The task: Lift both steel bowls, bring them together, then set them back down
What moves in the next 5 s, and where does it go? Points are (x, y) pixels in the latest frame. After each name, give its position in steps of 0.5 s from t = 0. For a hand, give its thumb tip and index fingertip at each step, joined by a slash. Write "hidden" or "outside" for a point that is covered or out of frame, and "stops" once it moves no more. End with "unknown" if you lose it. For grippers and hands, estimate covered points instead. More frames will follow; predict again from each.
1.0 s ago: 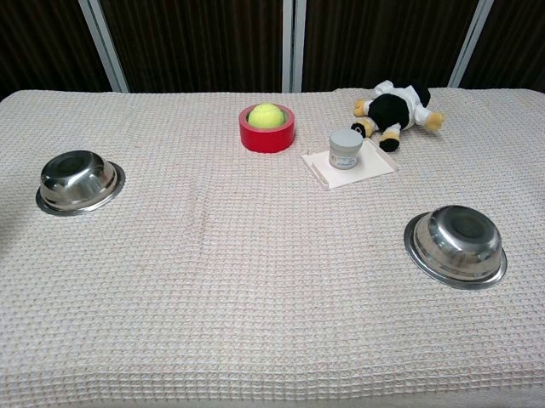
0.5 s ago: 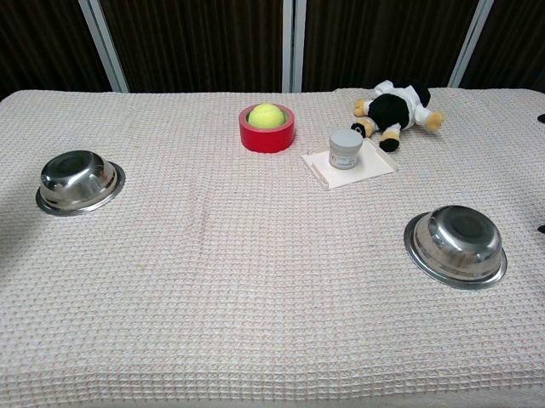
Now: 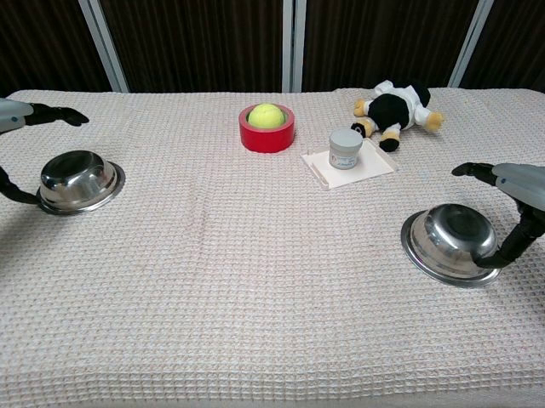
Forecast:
steel bowl: (80, 183) (80, 183) (78, 185) (75, 185) hidden (115, 0) (213, 15) (189, 0) (159, 17) (103, 84) (75, 149)
steel bowl: (452, 246) (449, 243) (445, 240) (454, 229) (472, 87) (422, 0) (281, 10) (278, 0) (321, 11) (404, 94) (464, 192)
left robot hand: (40, 201)/(89, 121) (50, 203)/(100, 138) (60, 201)/(101, 156) (58, 201)/(97, 156) outside (106, 0)/(111, 0) (210, 22)/(204, 0) (194, 3)/(183, 0) (165, 35)/(162, 0) (101, 116)/(114, 53) (64, 180)/(96, 115)
right robot hand: (475, 262)/(452, 173) (457, 275)/(431, 188) (447, 273)/(422, 189) (456, 261)/(433, 188) (456, 122)/(458, 54) (396, 15)/(413, 0) (262, 17)/(277, 0) (261, 0)/(277, 0) (299, 22)/(316, 0) (388, 123)/(398, 56) (459, 228)/(452, 142)

